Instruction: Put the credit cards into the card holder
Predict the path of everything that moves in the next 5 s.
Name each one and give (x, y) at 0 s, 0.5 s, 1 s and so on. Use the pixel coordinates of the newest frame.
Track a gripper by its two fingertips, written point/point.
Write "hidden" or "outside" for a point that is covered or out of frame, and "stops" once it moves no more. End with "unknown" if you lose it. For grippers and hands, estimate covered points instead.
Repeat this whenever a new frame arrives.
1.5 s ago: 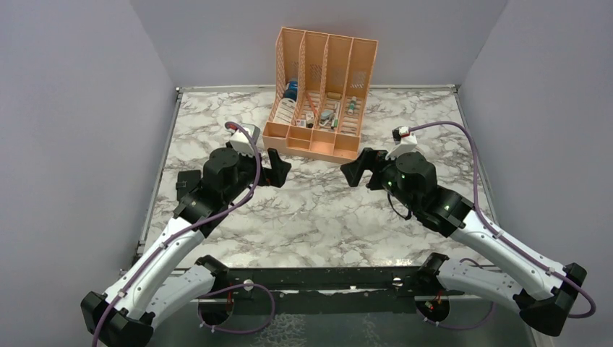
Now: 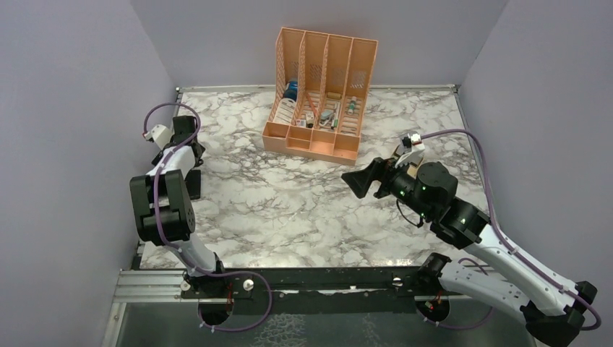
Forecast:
black folding card holder: (189, 185) (206, 185) (224, 184) (244, 186) (249, 187) (250, 187) (255, 185) (263, 175) (278, 174) (291, 175) (292, 177)
robot's left gripper: (175, 175)/(190, 156) (184, 179)/(199, 161) (216, 183)/(231, 165) (234, 186)/(248, 171) (226, 191)/(239, 177) (240, 195)/(248, 186) (247, 187)/(249, 185) (257, 173)/(260, 173) (276, 171)/(279, 170) (286, 173)/(289, 172) (286, 174)/(292, 171)
robot's right gripper: (344, 174)/(366, 168) (342, 175)/(364, 169) (344, 175)/(367, 170) (349, 175)/(372, 170) (347, 175)/(370, 171) (345, 176)/(368, 173) (344, 177)/(368, 173) (343, 173)/(368, 168) (303, 193)/(320, 180) (290, 202)/(297, 177) (288, 188)/(289, 184)

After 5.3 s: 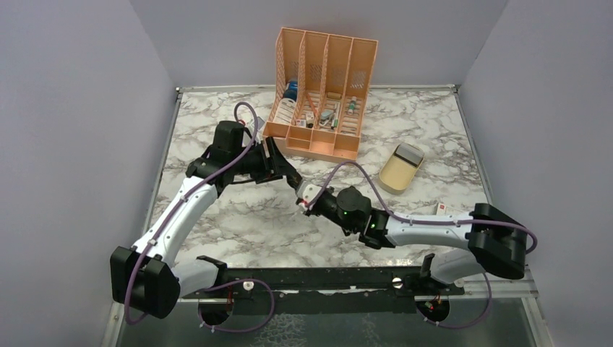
black folding card holder: (294, 179) (308, 210) (323, 224) (330, 229) (331, 230) (331, 230) (331, 230) (336, 222) (334, 220) (324, 223) (324, 223)
robot's left gripper: (284, 175)/(295, 170) (276, 173)/(285, 171) (280, 196)/(288, 194) (295, 213)/(301, 211) (296, 209)/(302, 207) (296, 210)/(301, 208) (293, 206)/(299, 204) (299, 213)/(305, 211) (299, 205)/(306, 204) (293, 202)/(299, 201) (303, 217)/(306, 215)
robot's right gripper: (296, 186)/(297, 185) (307, 207)/(308, 206) (325, 226)/(337, 224) (327, 219)/(339, 214) (326, 227)/(332, 221) (327, 227)/(332, 222) (326, 221)/(331, 218) (330, 204)/(339, 200) (335, 215)/(352, 210) (324, 224)/(337, 220) (317, 210)/(327, 207)

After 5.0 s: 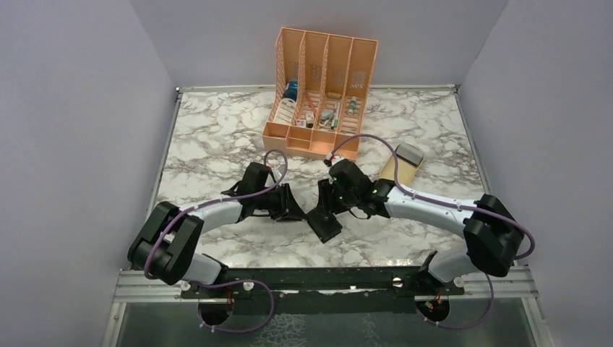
robot's left gripper: (303, 217)/(306, 216) (306, 219)/(308, 218) (305, 221)/(307, 220) (304, 221)/(308, 218) (303, 210)/(312, 206) (303, 215)/(312, 211) (305, 215)/(312, 211) (310, 213)/(311, 213) (309, 216)/(311, 215) (300, 198)/(312, 196) (295, 216)/(305, 214)
robot's right gripper: (317, 210)/(327, 207) (322, 217)/(331, 214) (327, 214)/(329, 214) (330, 215)/(331, 214) (320, 210)/(321, 209) (320, 208)/(321, 208) (323, 207)/(324, 207) (326, 206)/(326, 206) (332, 204)/(333, 204) (329, 205)/(329, 205) (335, 205)/(335, 205)

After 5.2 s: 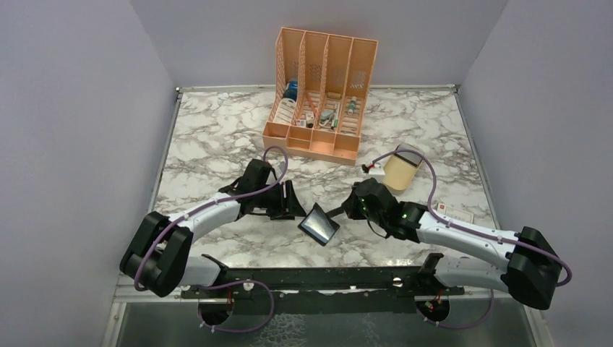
robot's left gripper: (296, 217)/(306, 214) (300, 220)/(309, 217) (304, 222)/(311, 220) (305, 221)/(311, 219) (293, 209)/(301, 207) (273, 186)/(283, 185) (267, 186)/(277, 184) (267, 192)/(277, 191) (283, 211)/(291, 209) (296, 213)/(304, 210) (302, 213)/(310, 210)
robot's right gripper: (344, 203)/(345, 203) (358, 203)/(359, 203) (358, 208)/(364, 209) (345, 197)/(357, 198) (317, 212)/(332, 209) (313, 220)/(329, 216) (310, 219)/(327, 214) (312, 217)/(323, 213) (313, 217)/(321, 215) stops

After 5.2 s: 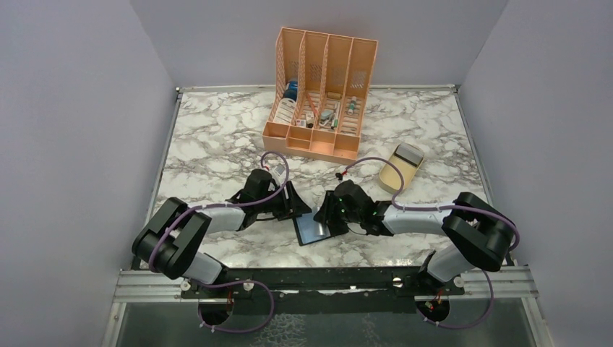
robot's left gripper: (303, 213)/(311, 210) (306, 212)/(314, 208) (316, 209)/(324, 204) (329, 210)/(337, 206) (325, 203)/(334, 199) (295, 197)/(305, 193) (295, 212)/(302, 210) (307, 224)/(313, 222) (313, 229)/(317, 228) (310, 217)/(316, 216) (308, 204)/(323, 206)
robot's right gripper: (315, 217)/(320, 217) (310, 214)/(323, 214) (317, 209)/(332, 208) (324, 208)/(337, 206) (322, 216)/(330, 214) (327, 216)/(335, 214) (332, 212)/(340, 211) (336, 215)/(347, 213) (337, 215)/(347, 213) (331, 204)/(343, 201) (360, 158)/(374, 155)

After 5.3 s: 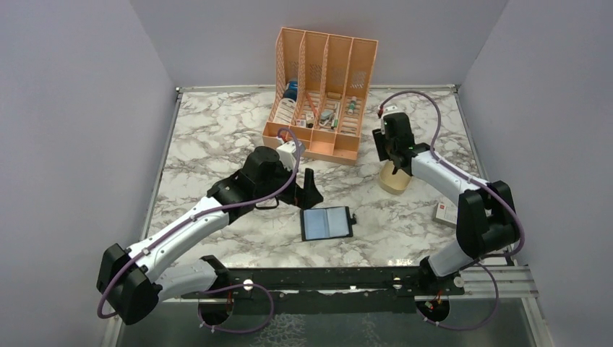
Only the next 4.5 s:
robot's left gripper: (301, 189)/(322, 198) (282, 183)/(306, 195) (278, 181)/(303, 192) stops
robot's right gripper: (385, 150)/(399, 146) (398, 143)/(410, 135) (401, 148)/(413, 139) (404, 146)/(415, 137) (406, 150)/(416, 141) (407, 153)/(416, 144) (410, 149)/(418, 142) (411, 148)/(416, 143) (413, 147)/(415, 144) (407, 143)/(408, 142)

